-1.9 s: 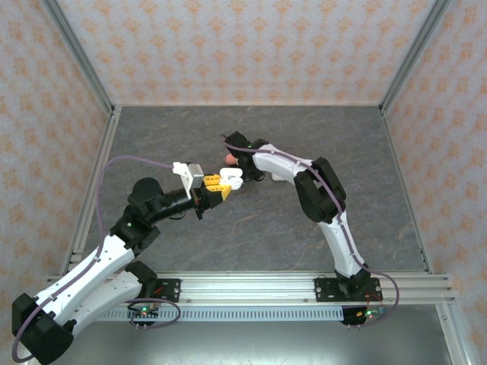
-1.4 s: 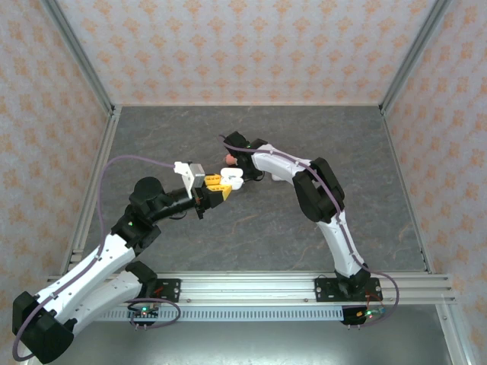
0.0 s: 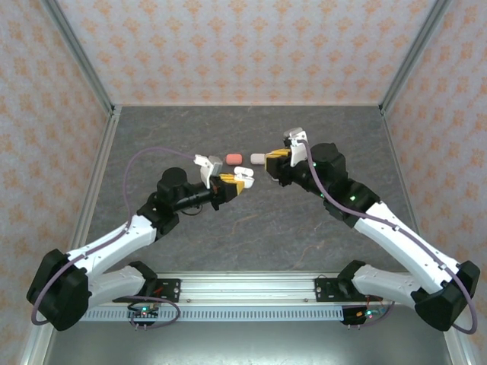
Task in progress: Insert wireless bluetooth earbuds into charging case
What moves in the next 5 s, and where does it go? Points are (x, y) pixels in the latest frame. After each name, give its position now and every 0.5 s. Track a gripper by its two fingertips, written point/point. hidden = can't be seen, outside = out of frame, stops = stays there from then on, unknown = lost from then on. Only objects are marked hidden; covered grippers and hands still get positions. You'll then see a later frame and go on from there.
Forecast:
white wireless earbud: (263, 158) (252, 166) (249, 169) (248, 171) (248, 171) (248, 172) hidden hidden hidden hidden hidden
robot's right gripper: (262, 160)/(267, 156) (250, 167)/(255, 162) (248, 170)/(252, 166) (247, 173)/(251, 169) (247, 175)/(252, 170) (245, 173)/(251, 167) (247, 165)/(259, 154) (241, 178)/(254, 163) (236, 181)/(245, 164) (242, 183)/(250, 163) (247, 181)/(262, 162)

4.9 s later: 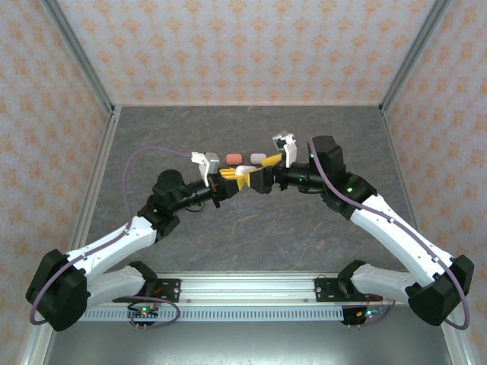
white earbud charging case: (246, 173) (244, 172) (238, 172) (232, 180) (233, 180) stops
robot's left gripper: (244, 174)/(246, 177) (241, 172)/(244, 175) (238, 173)/(241, 174) (232, 180)/(235, 180) (234, 179)/(237, 179) (234, 181)/(240, 181) (224, 175)/(235, 175) (176, 151)/(199, 153) (146, 158)/(178, 161) stops
robot's right gripper: (245, 182)/(258, 162) (266, 176)/(288, 157) (273, 182)/(296, 166) (273, 184)/(296, 170) (272, 185)/(295, 171) (273, 187)/(296, 172) (281, 186)/(306, 174) (320, 164)/(353, 163) (340, 173)/(369, 178) (330, 175)/(358, 176) (321, 175)/(348, 174)

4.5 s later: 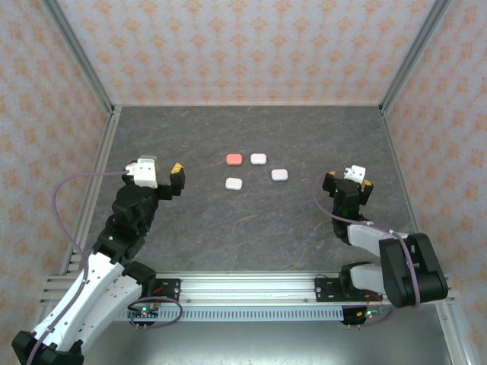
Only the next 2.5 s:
robot's left gripper: (145, 160)/(178, 164) (144, 161)/(177, 164) (139, 163)/(172, 163) (135, 169)/(165, 166) (144, 175)/(172, 175) (155, 170)/(181, 172)
robot's right gripper: (330, 174)/(358, 176) (321, 175)/(348, 174) (328, 164)/(355, 165) stops

